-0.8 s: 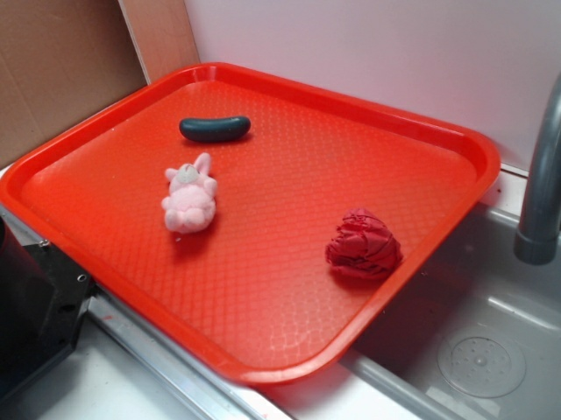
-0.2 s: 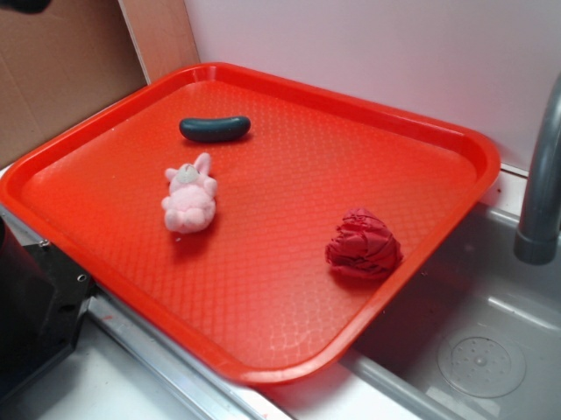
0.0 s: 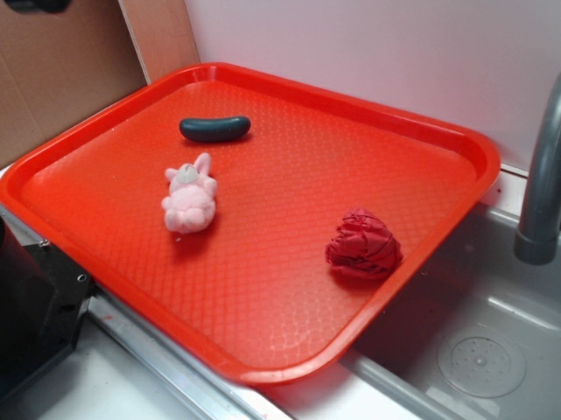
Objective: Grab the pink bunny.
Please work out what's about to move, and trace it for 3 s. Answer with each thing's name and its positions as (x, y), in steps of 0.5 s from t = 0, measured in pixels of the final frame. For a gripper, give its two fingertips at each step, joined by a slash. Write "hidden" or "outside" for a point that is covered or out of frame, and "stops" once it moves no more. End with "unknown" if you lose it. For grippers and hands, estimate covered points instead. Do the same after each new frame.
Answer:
pink plush bunny: (189, 196) (189, 196) (189, 196) (192, 195) (181, 179) (169, 164) (134, 75)
robot's right gripper: (8, 26)/(66, 27) (51, 77)/(128, 60) (127, 149)/(198, 134) (171, 203)/(235, 192) (189, 220)/(235, 212) (181, 190)/(223, 195) (157, 89)/(196, 95)

